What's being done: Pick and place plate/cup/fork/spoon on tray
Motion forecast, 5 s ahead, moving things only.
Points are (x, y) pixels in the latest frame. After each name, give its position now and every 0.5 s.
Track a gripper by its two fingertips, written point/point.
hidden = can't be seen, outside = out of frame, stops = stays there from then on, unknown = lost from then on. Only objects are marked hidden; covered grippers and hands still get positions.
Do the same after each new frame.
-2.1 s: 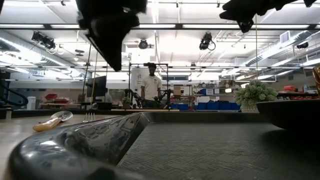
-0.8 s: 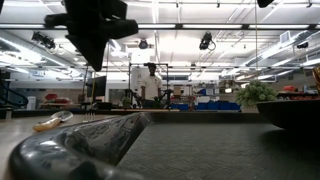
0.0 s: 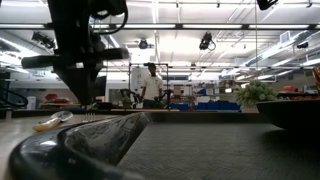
fork with orange handle: (88, 121) (88, 121) (88, 121) (95, 121) (110, 101) (152, 64) (215, 64) (268, 73) (259, 124) (267, 137) (267, 137)
robot's left gripper: (85, 103)/(89, 102) (85, 110)/(99, 109) (80, 125)/(93, 126) (87, 127)/(88, 127) (110, 105)/(111, 104) (165, 65)/(166, 64) (217, 73)/(219, 72) (246, 79)/(248, 79) (237, 116)/(240, 115) (232, 120)/(246, 114) (216, 131)/(240, 127)

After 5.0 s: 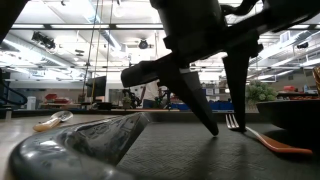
robot's left gripper: (216, 131)/(240, 127) (236, 136)/(266, 134) (260, 145)/(297, 149) (276, 152)/(319, 159) (175, 79)/(182, 77) (121, 73)/(121, 73) (123, 58)/(123, 58) (82, 69)/(82, 69) (21, 98)/(31, 101) (24, 98)/(47, 103) (32, 117)/(55, 116)

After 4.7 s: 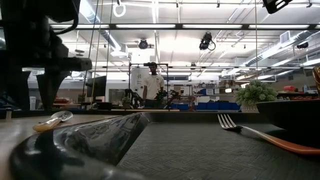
spoon with tan handle: (53, 121) (53, 121) (53, 121) (51, 122) (50, 112) (96, 91) (167, 71) (204, 87) (218, 122) (231, 139) (231, 139)
robot's left gripper: (28, 110)/(48, 111) (39, 118)/(65, 115) (49, 125)/(72, 124) (46, 130)/(57, 131) (51, 123)/(57, 123) (96, 95)/(102, 93) (166, 87)/(171, 82) (196, 95)/(204, 90) (195, 127)/(207, 122) (186, 129)/(211, 119) (224, 61)/(243, 47)

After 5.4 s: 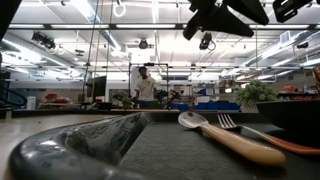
robot's left gripper: (252, 34)/(266, 23) (240, 14)/(250, 3) (230, 22)/(237, 17) (234, 10)/(240, 7) outside outside outside outside outside outside outside
robot's right gripper: outside outside outside (269, 2)/(265, 4) (257, 11)/(255, 13) stops

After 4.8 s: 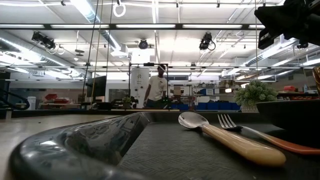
robot's left gripper: outside outside outside outside (47, 6)/outside (51, 24)/(34, 15) (61, 23)/(47, 16) stops

